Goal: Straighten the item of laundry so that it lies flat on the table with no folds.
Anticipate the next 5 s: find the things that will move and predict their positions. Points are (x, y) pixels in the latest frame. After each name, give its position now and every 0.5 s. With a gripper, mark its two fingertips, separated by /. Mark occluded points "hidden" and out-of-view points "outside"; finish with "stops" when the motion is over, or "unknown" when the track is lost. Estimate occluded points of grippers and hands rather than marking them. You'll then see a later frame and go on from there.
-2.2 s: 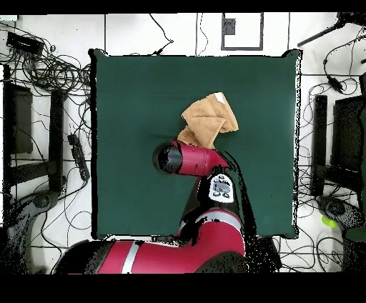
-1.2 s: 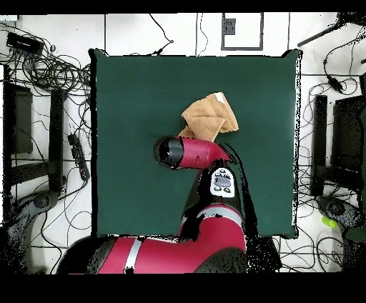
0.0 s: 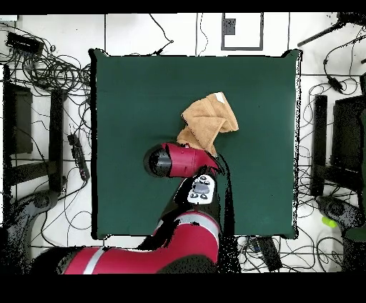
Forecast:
red robot arm gripper: (173, 149)/(185, 153) (171, 149)/(183, 153) (171, 149)/(183, 153) (172, 148)/(184, 152) (174, 142)/(186, 146) (174, 138)/(186, 142) (174, 135)/(186, 140) (177, 135)/(189, 140) stops

